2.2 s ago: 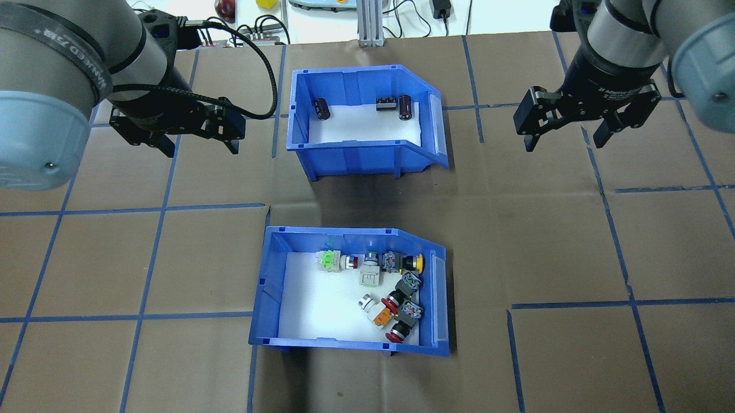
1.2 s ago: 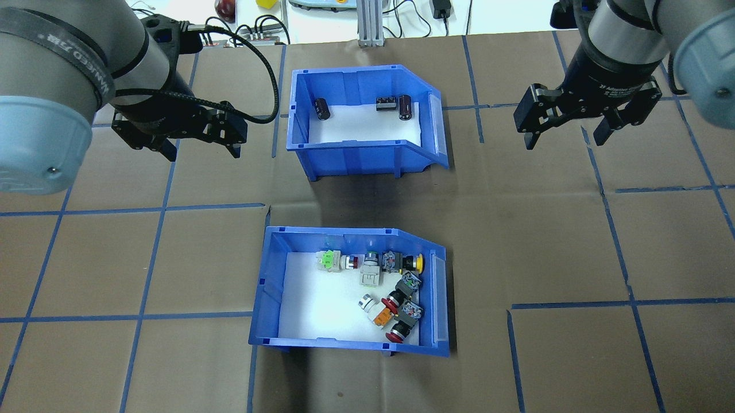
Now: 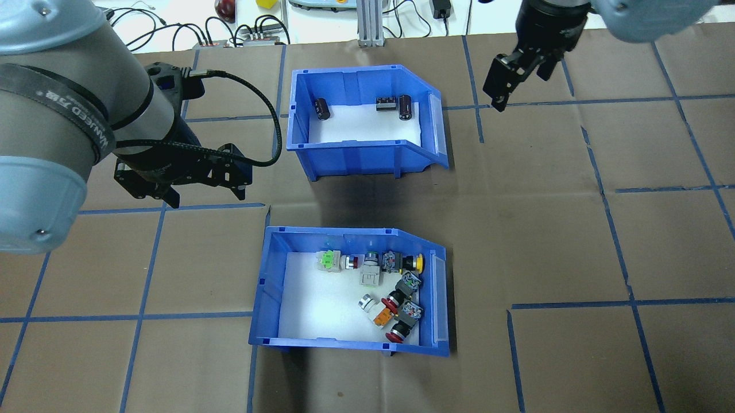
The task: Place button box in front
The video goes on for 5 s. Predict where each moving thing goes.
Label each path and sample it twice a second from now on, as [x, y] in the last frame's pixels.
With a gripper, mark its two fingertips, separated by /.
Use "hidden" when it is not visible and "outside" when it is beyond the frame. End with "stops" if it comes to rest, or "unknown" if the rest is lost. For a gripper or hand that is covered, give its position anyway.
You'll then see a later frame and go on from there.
blue bin of push buttons: [349, 290] [349, 290] [349, 290] [349, 290] [349, 290] [349, 290] [349, 290] [349, 290] [341, 252] [321, 207] [313, 146]
blue bin of black components: [366, 122] [366, 122] [366, 122] [366, 122] [366, 122] [365, 119] [369, 104] [388, 80] [448, 54] [498, 49] [552, 64]
left gripper: [176, 206]/[241, 198] [206, 234]/[271, 213] [243, 264]/[298, 223] [279, 311]/[315, 252] [283, 369]/[304, 300] [299, 390]/[310, 318] [309, 391]/[316, 323] [315, 380]/[321, 324] [309, 340]/[313, 296] [286, 286]/[289, 249] [279, 208]/[280, 179]
right gripper: [500, 110]/[544, 79] [407, 85]/[423, 44] [368, 101]/[374, 54] [348, 124]/[349, 78] [341, 148]/[338, 99] [343, 152]/[341, 112] [349, 138]/[348, 101] [369, 111]/[368, 74] [431, 85]/[431, 46] [486, 82]/[486, 44] [550, 109]/[554, 72]

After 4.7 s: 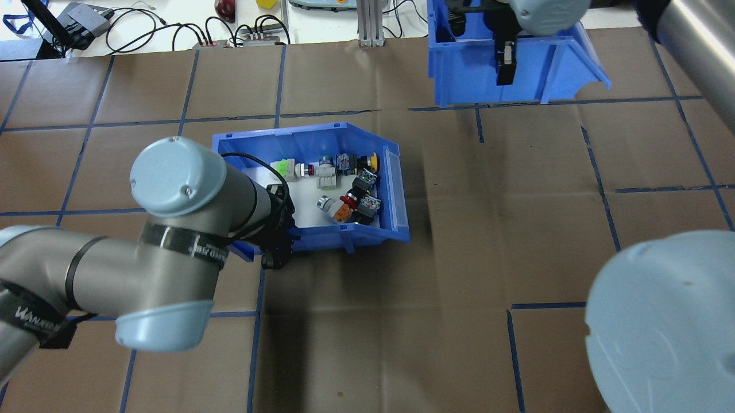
blue bin of push buttons: [311, 190] [323, 127] [374, 107] [381, 116] stops
blue bin of black components: [514, 49] [566, 78] [573, 129] [575, 135] [577, 138] [583, 146] [583, 174] [581, 208] [548, 226] [506, 242] [464, 260]
left gripper: [274, 264]/[278, 229] [291, 183]/[291, 157] [348, 153]/[348, 129] [358, 158]/[358, 134] [363, 159]/[363, 135] [365, 158]/[366, 127] [353, 163]/[362, 115] [294, 184]/[327, 137] [221, 205]/[282, 176] [164, 216]/[239, 209] [145, 207]/[216, 220]
right gripper: [504, 84]/[505, 46] [570, 129]/[574, 92] [594, 191]/[595, 156] [598, 199]/[598, 163] [601, 204]/[599, 167] [612, 214]/[608, 178] [614, 246]/[610, 209] [612, 284]/[608, 243] [569, 304]/[567, 263] [517, 326]/[516, 284] [466, 352]/[466, 308]

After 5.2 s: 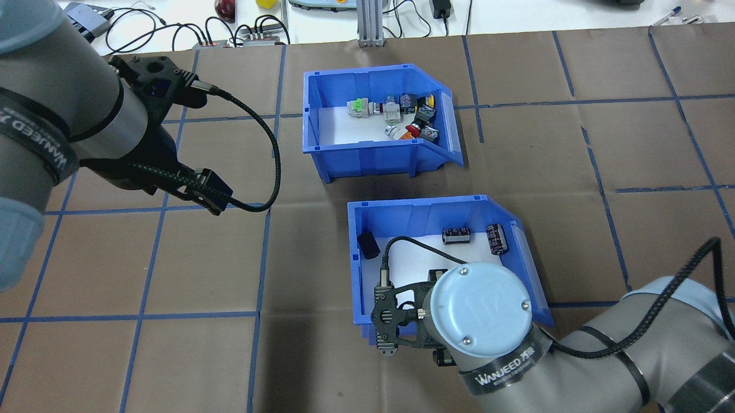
blue bin of black components: [444, 268] [430, 267] [428, 265] stops
left gripper: [150, 193]/[218, 213] [165, 165]/[230, 178] [167, 162]/[235, 162] [168, 163]/[235, 158] [168, 161]/[235, 156] [170, 158]/[236, 153] [170, 156]/[237, 151] [170, 154]/[237, 148] stops
right gripper: [444, 360]/[442, 317] [426, 358]/[423, 315] [418, 353]/[419, 307] [412, 355]/[414, 288] [413, 355]/[416, 277] [439, 324]/[446, 245] [484, 249]/[514, 184] [507, 186]/[556, 145] [518, 134]/[580, 122] [516, 132]/[582, 127] [518, 138]/[583, 133]

